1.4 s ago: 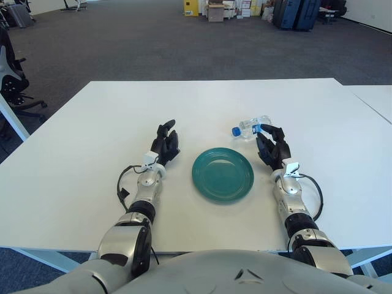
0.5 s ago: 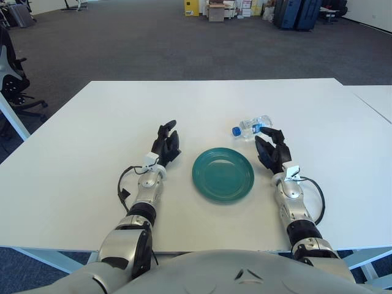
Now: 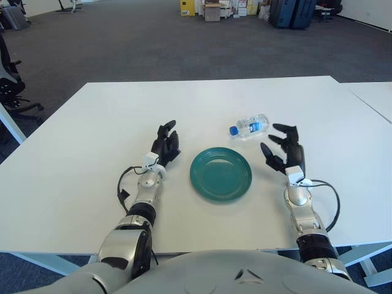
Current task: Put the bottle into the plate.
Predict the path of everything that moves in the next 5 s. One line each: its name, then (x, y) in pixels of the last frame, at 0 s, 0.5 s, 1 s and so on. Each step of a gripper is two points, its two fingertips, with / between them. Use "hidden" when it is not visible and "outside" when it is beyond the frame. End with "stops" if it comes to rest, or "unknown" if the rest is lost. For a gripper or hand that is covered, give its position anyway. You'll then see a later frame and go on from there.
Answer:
clear plastic bottle with blue cap: (252, 127) (252, 127) (252, 127) (252, 127) (252, 127) (252, 127) (252, 127) (253, 130) (256, 134) stops
right gripper: (262, 143)/(273, 125) (256, 131)/(265, 110) (251, 119)/(256, 96) (246, 118)/(249, 93) (242, 134)/(242, 107) (240, 143)/(239, 115) (240, 143)/(239, 115) (242, 145)/(242, 119) (245, 149)/(245, 127) stops

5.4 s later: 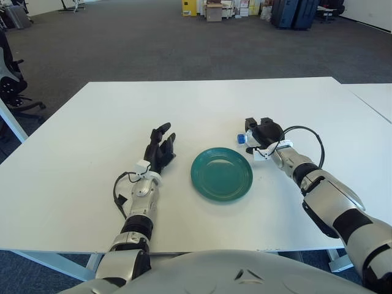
clear plastic bottle with blue cap: (257, 137) (254, 129) (243, 125) (231, 141) (227, 159) (224, 174) (221, 173) stops
right gripper: (247, 150)/(247, 129) (242, 143)/(241, 122) (231, 142)/(226, 117) (222, 160)/(213, 134) (221, 178)/(208, 155) (218, 193)/(204, 170) (214, 193)/(202, 170) (216, 198)/(196, 170) (219, 194)/(192, 153) (235, 164)/(221, 130) (250, 134)/(249, 108)

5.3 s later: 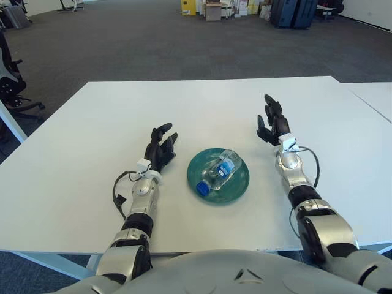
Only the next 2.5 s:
right gripper: (259, 116)/(266, 95) (256, 121)/(261, 105) (252, 127)/(256, 114) (253, 129)/(256, 118) stops

